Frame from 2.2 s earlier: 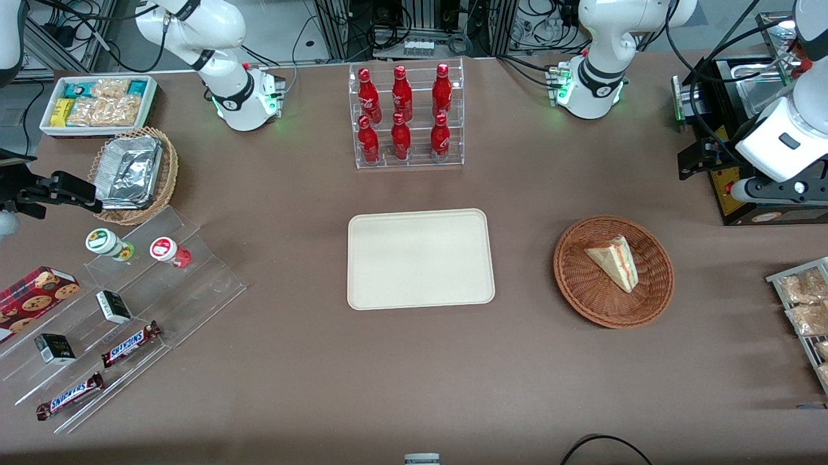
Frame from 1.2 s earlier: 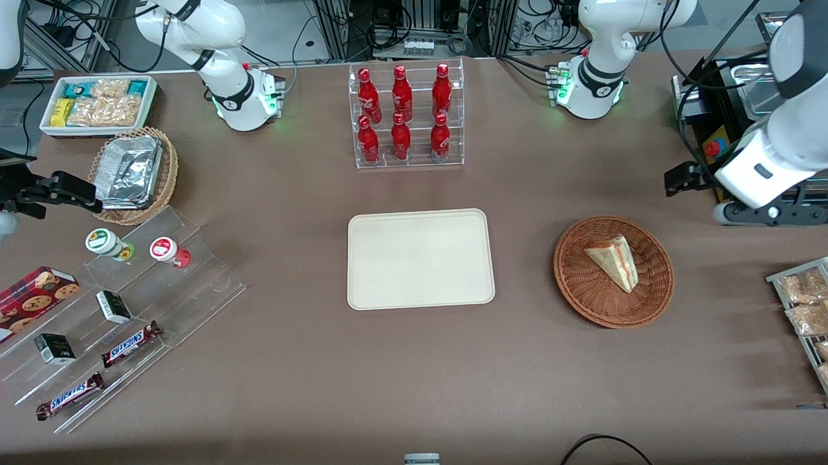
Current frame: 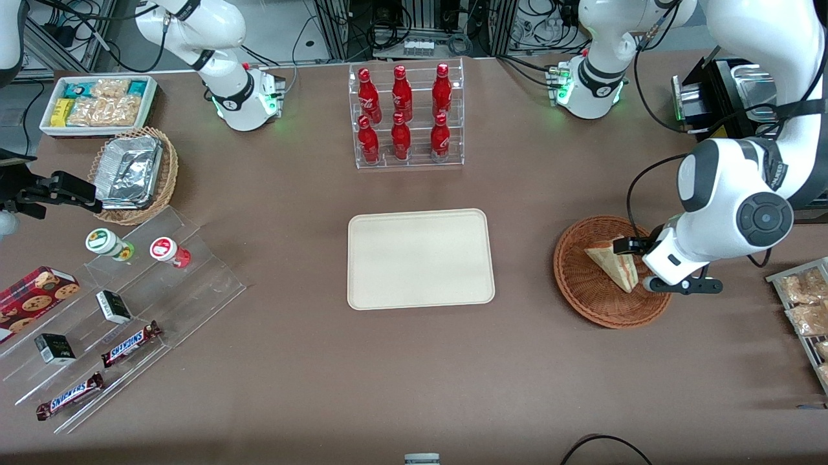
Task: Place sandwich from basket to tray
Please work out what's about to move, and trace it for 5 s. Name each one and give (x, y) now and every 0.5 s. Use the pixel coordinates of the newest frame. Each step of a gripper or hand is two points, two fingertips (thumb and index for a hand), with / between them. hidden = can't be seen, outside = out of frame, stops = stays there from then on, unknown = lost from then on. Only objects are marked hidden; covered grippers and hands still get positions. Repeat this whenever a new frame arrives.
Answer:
triangular sandwich: (615, 262) (615, 262) (615, 262) (615, 262) (615, 262) (615, 262) (615, 262) (615, 262) (610, 262) (595, 261) (535, 259)
gripper: (620, 250)/(661, 251) (611, 261)/(648, 255) (611, 261)/(642, 244) (613, 258)/(641, 238) (609, 258)/(637, 239) (604, 261)/(631, 242) (599, 261)/(625, 242) (606, 256)/(616, 249) (616, 247)/(621, 244) (591, 246)/(596, 244) (534, 240)/(541, 239)

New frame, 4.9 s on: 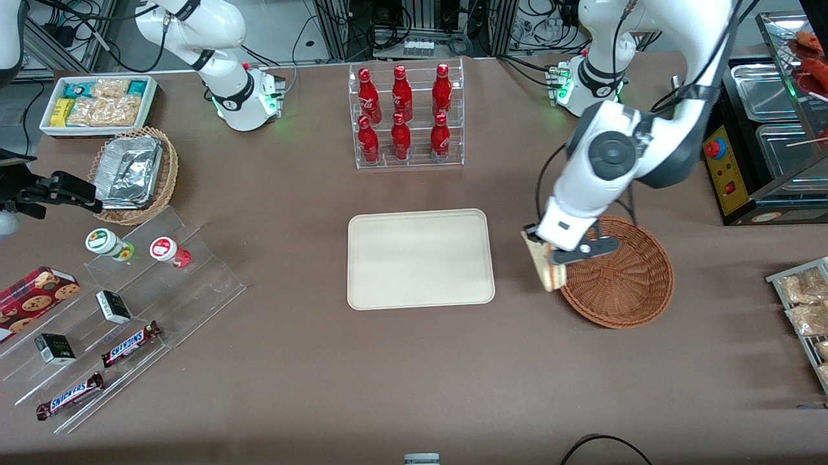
triangular sandwich: (546, 260) (485, 258) (437, 254) (422, 253) stops
human hand: outside outside outside (120, 40)/(117, 47) (246, 35)/(241, 42) (399, 24)/(394, 31) (537, 26)/(532, 32) outside outside outside outside
gripper: (544, 242)/(550, 240) (480, 235)/(487, 235) (435, 232)/(441, 232) (420, 236)/(426, 236) (416, 237)/(422, 237) (417, 237)/(423, 237) (412, 238)/(429, 238) (401, 240)/(436, 240) (402, 233)/(440, 230) (410, 226)/(451, 225) (462, 240)/(507, 239)

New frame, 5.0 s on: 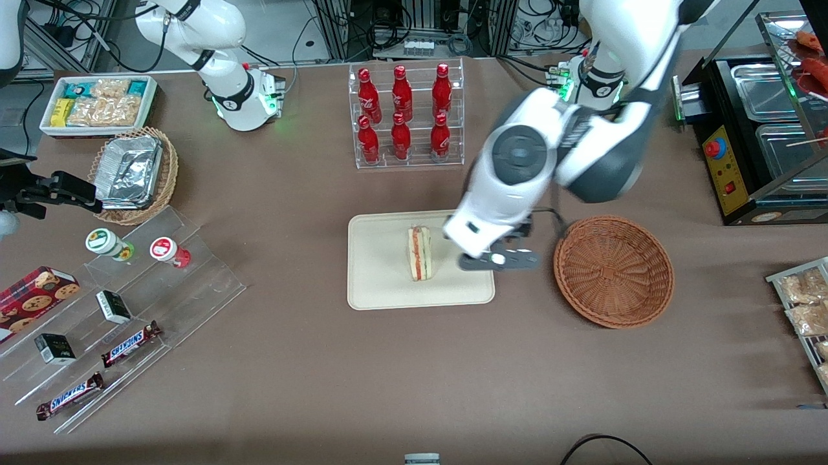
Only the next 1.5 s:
gripper: (461, 240)/(505, 238) (529, 251)/(576, 249) (588, 234)/(637, 232) (640, 220)/(689, 218)

